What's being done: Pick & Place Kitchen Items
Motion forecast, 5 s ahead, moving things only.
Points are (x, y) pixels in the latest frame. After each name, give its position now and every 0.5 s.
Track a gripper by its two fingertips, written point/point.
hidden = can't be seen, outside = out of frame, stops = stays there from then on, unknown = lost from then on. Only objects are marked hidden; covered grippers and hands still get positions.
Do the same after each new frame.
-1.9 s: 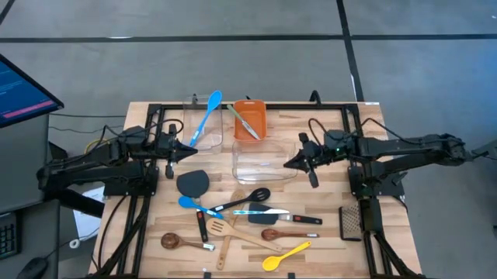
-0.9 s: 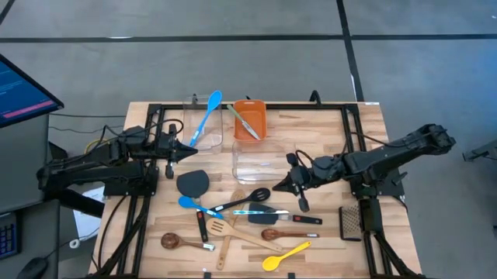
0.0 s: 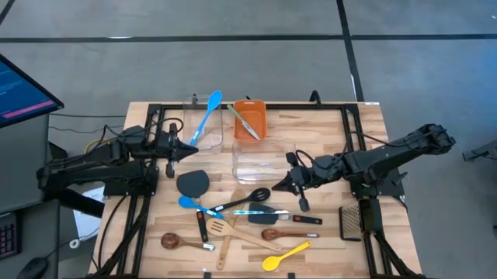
robot's left gripper: (199, 150)/(199, 150) (219, 163)/(219, 163) (227, 175)/(227, 175) (212, 210)/(212, 210) (211, 211)/(211, 212) (206, 207)/(204, 214) stops

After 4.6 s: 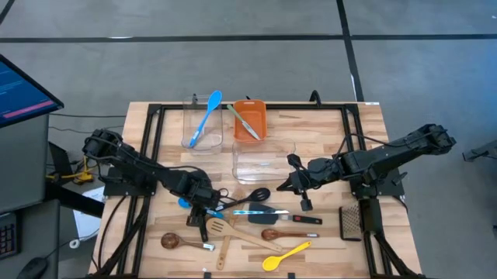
small blue spoon: (197, 206) (196, 206) (196, 207) (195, 205) (194, 198) (196, 181) (201, 154) (204, 129) (207, 106) stops
robot's left gripper: (206, 207)/(205, 214) (205, 207)/(204, 214) (203, 212)/(203, 212) (203, 209)/(203, 210) (204, 200)/(204, 201) (204, 177)/(204, 178) (211, 150)/(211, 151) (212, 119)/(212, 120) (214, 100)/(214, 100) (211, 96)/(212, 96) (208, 98)/(208, 99)

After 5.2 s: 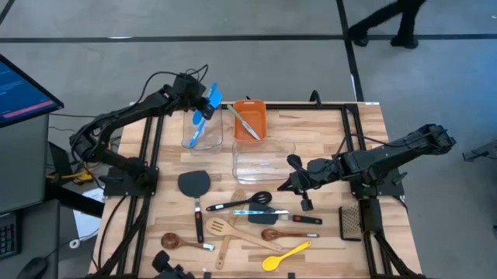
small blue spoon: (203, 105) (202, 111) (200, 116) (198, 121) (199, 124) (201, 126) stops
robot's left gripper: (208, 101)/(209, 101) (202, 111)/(203, 111) (203, 114)/(204, 114) (201, 112)/(204, 114) (202, 109)/(206, 111) (196, 93)/(199, 95) (192, 94)/(194, 96) (203, 119)/(203, 119) (206, 146)/(206, 147) (204, 168)/(204, 168) (202, 175)/(202, 175)

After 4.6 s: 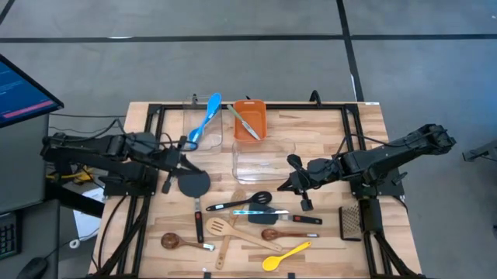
robot's left gripper: (202, 173)/(202, 173) (202, 174)/(202, 175) (204, 169)/(204, 169) (206, 167)/(206, 167) (207, 175)/(207, 176) (201, 197)/(200, 197) stops
robot's right gripper: (278, 190)/(278, 190) (275, 187)/(275, 187) (277, 180)/(277, 180) (275, 178)/(275, 178) (284, 186)/(284, 186) (296, 185)/(296, 185) (280, 197)/(280, 197) (273, 207)/(273, 207) (276, 212)/(276, 212) (269, 207)/(270, 202) (267, 216)/(268, 206)

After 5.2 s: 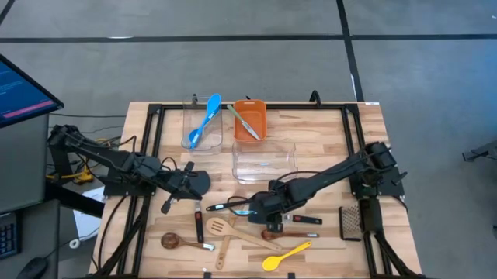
small dark wooden spoon: (286, 235) (286, 235) (286, 235) (286, 235) (286, 235) (286, 235) (291, 239) (295, 243) stops
robot's left gripper: (202, 199)/(202, 199) (202, 199)/(202, 199) (202, 199)/(202, 199) (202, 199)/(202, 200) (202, 199)/(202, 200) (202, 200)/(202, 200) (202, 199)/(202, 200) (202, 199)/(202, 200) (205, 200)/(205, 200) (219, 201)/(217, 208) (228, 205)/(225, 215)

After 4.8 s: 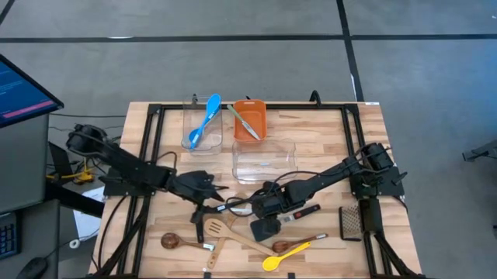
robot's left gripper: (224, 203)/(221, 213) (230, 206)/(227, 216) (238, 208)/(236, 217) (239, 210)/(239, 214) (239, 212)/(239, 212) (239, 213)/(239, 213) (239, 210)/(239, 211) (241, 207)/(241, 207) (240, 206)/(240, 206) (241, 204)/(241, 204) (244, 208)/(244, 208)
robot's right gripper: (261, 212)/(261, 212) (259, 213)/(259, 213) (258, 213)/(258, 213) (258, 213)/(258, 213) (258, 213)/(258, 213) (259, 213)/(259, 213) (261, 210)/(261, 207) (271, 208)/(270, 208) (256, 205)/(256, 204) (253, 210)/(252, 199) (253, 209)/(253, 200)

